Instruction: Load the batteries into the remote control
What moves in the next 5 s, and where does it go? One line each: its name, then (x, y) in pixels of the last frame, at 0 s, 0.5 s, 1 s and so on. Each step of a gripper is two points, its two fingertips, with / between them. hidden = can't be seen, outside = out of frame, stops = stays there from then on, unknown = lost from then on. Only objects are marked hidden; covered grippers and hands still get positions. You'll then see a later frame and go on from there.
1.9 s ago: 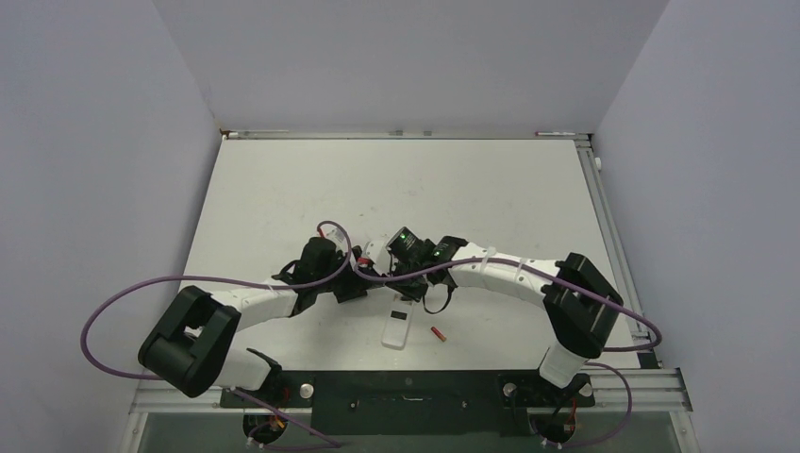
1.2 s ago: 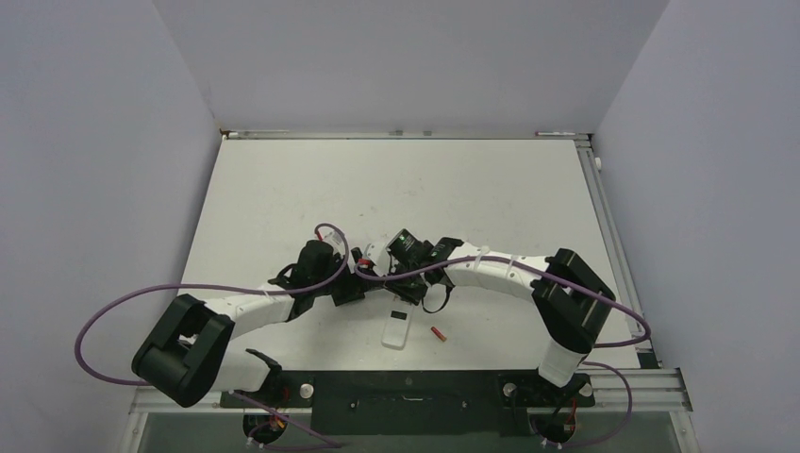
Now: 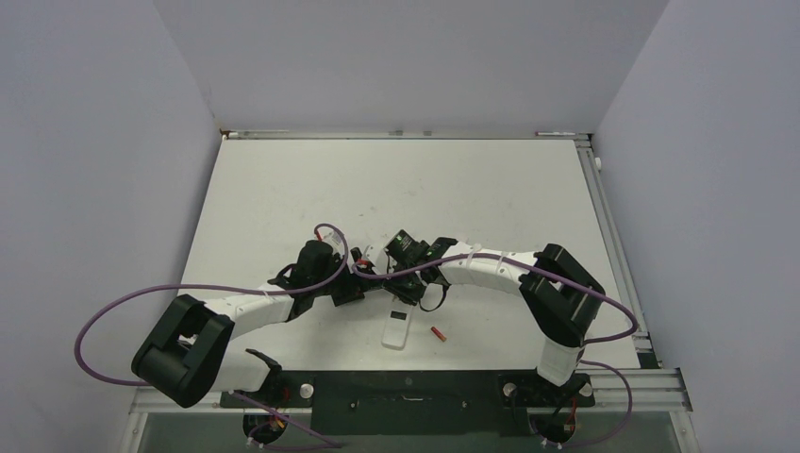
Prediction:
robot's left gripper: (363, 294)/(384, 284) (363, 294)/(384, 284) (364, 294)/(385, 283) (367, 293)/(387, 283) (381, 295)/(398, 287) (387, 295)/(401, 289) (388, 294)/(400, 290) (389, 295)/(396, 292) stops
robot's right gripper: (404, 301)/(407, 292) (404, 300)/(406, 294) (403, 301)/(406, 292) (401, 285)/(408, 275) (414, 294)/(424, 287) (416, 290)/(423, 288) (413, 290)/(419, 289) stops

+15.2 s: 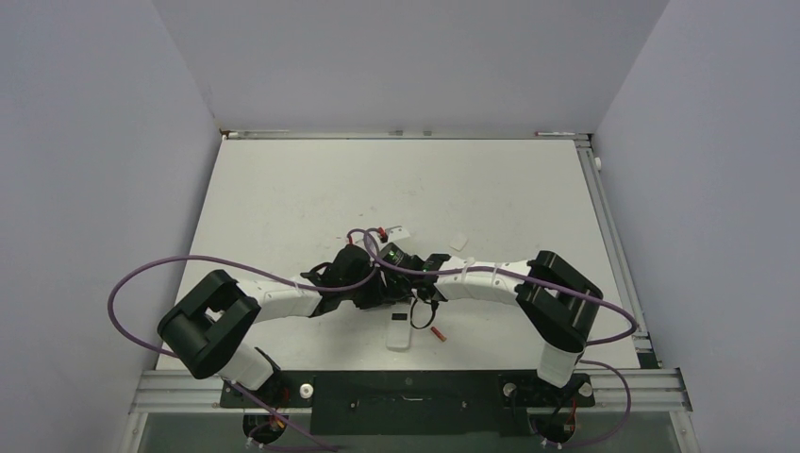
white remote control: (400, 323) (401, 323) (401, 323) (401, 323) (393, 314) (388, 308) stops
dark battery: hidden (404, 300) (404, 300) (404, 300) (395, 317) (389, 328) stops
robot's left gripper: (392, 301)/(394, 301) (392, 301)/(398, 300) (380, 307)/(392, 304) (354, 324)/(371, 320) (348, 326)/(365, 321) (351, 323)/(368, 317) (368, 313)/(380, 309) stops
robot's right gripper: (390, 290)/(394, 289) (393, 286)/(403, 283) (419, 298)/(429, 295) (415, 340)/(419, 338) (366, 308)/(370, 306) (389, 288)/(400, 284) (426, 317)/(442, 311) (430, 335)/(446, 328) (431, 325)/(447, 319) (439, 320)/(455, 316) (452, 314)/(468, 312)

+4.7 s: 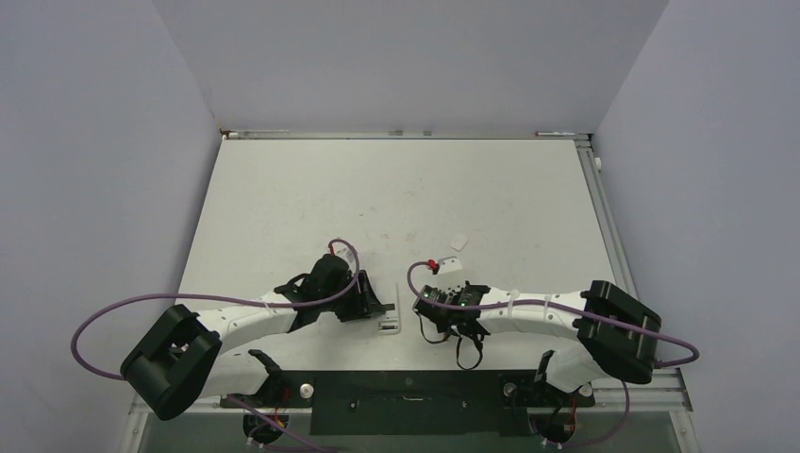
robot's left gripper: (370, 313)/(383, 310) (371, 314)/(385, 310) (371, 314)/(385, 310) (371, 315)/(384, 311) (369, 316)/(383, 313) (370, 318)/(385, 315) (371, 319)/(385, 315) (372, 319)/(387, 316) (374, 319)/(389, 316) (375, 319)/(389, 316) (358, 325)/(377, 320)
robot's right gripper: (447, 318)/(463, 315) (457, 314)/(467, 313) (455, 340)/(460, 339) (430, 329)/(435, 328) (424, 317)/(438, 312) (433, 322)/(449, 314) (437, 326)/(452, 318) (433, 332)/(442, 325) (432, 335)/(440, 330) (439, 334)/(443, 331) (417, 323)/(420, 318)

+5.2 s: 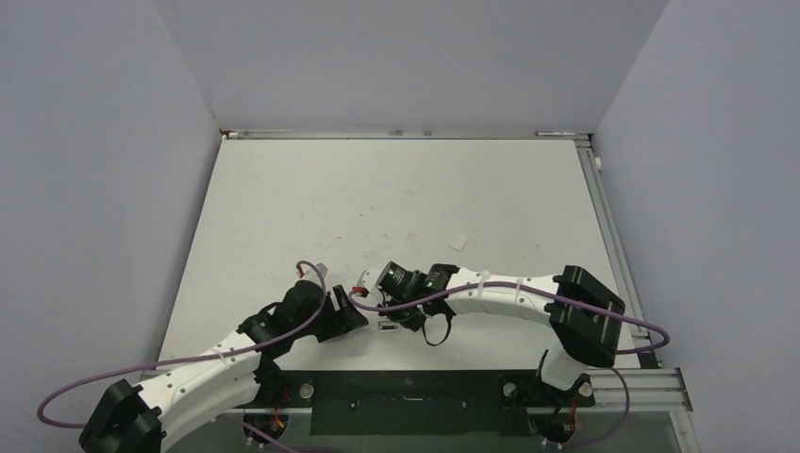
robot's left gripper: (347, 328)/(366, 320) (339, 329)/(359, 321) (340, 329)/(359, 320) (344, 328)/(363, 319) (349, 325)/(369, 317) (360, 321)/(379, 314) (368, 319)/(383, 314) (370, 322)/(381, 318) stops
robot's right gripper: (405, 325)/(407, 320) (396, 325)/(397, 320) (395, 329)/(397, 321) (392, 315)/(395, 306) (410, 287)/(418, 279) (416, 294)/(430, 287) (410, 307)/(423, 304) (401, 317)/(413, 314) (397, 321)/(406, 320) stops

